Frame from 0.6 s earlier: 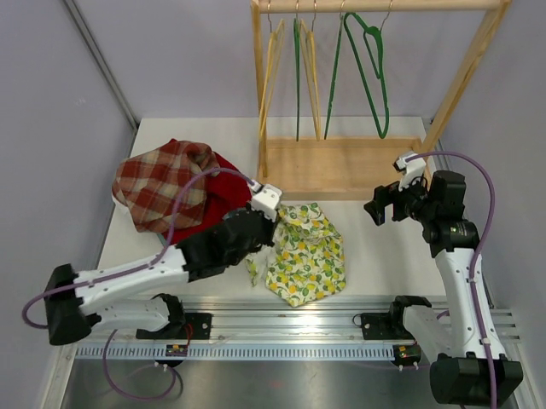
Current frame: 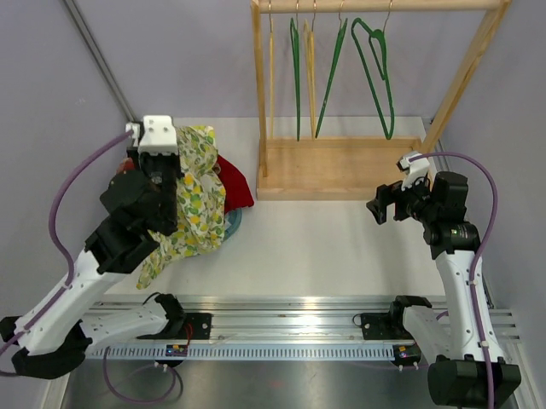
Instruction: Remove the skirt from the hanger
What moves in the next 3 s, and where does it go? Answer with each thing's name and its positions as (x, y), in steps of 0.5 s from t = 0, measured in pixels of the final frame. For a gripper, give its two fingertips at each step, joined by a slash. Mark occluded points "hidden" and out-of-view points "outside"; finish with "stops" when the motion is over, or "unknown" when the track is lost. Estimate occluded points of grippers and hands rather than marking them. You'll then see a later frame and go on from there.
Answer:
lemon-print skirt: (184, 204) (164, 170) (163, 172) (168, 183) (168, 185) (167, 180) (167, 180)
robot's left gripper: (159, 136)/(159, 136) (93, 69)/(94, 68) (169, 151)/(169, 151) (194, 173)/(198, 172) (172, 148)/(203, 141) (180, 188)/(211, 198) (179, 202)/(209, 213)
robot's right gripper: (368, 204)/(395, 192) (374, 202)/(402, 192) (376, 202)/(403, 192) (377, 201)/(405, 192) (381, 200)/(409, 192) (389, 194)/(421, 189) (410, 188)/(444, 196)

